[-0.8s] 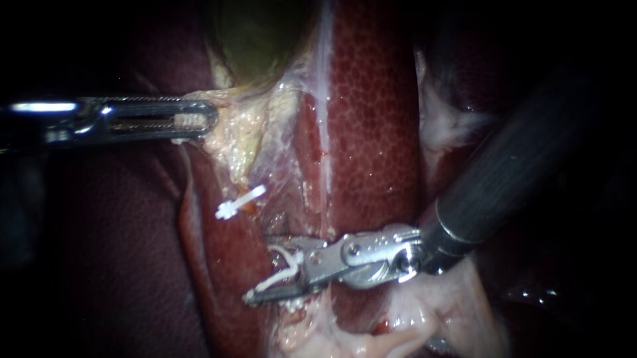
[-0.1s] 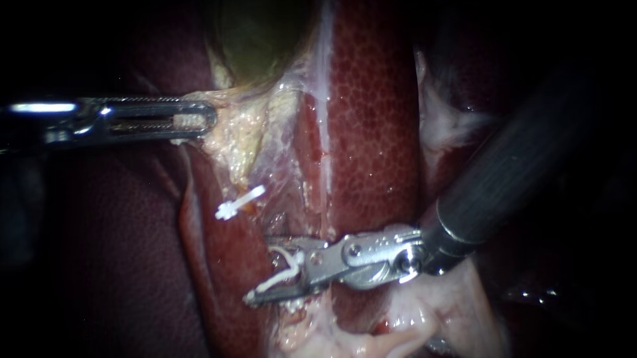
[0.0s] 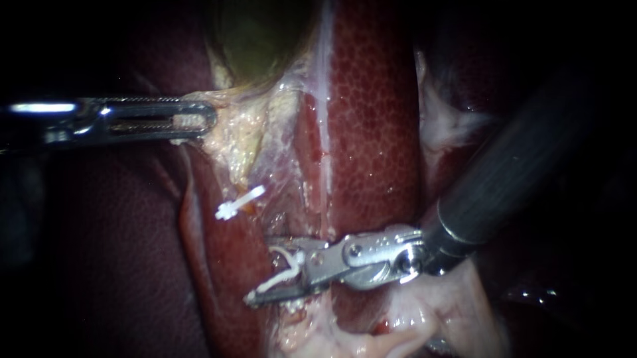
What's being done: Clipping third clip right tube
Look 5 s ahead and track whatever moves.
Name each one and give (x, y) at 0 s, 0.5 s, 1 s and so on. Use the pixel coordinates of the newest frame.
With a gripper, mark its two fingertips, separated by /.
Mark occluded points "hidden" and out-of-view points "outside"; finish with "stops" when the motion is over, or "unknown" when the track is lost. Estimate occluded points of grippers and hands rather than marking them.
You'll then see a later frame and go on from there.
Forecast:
white surgical clip: (278, 273) (311, 263) (335, 251) (359, 239) (359, 232) (352, 227) (338, 228) (316, 235) (316, 227) (315, 228) (312, 221)
right gripper: (247, 301)/(269, 242) (280, 293)/(288, 237) (303, 283)/(311, 227) (327, 273)/(334, 218) (326, 262)/(335, 213) (319, 251)/(331, 210) (304, 247)/(321, 211) (284, 255)/(295, 220) (283, 247)/(293, 214) (283, 243)/(292, 217) (278, 228)/(281, 215)

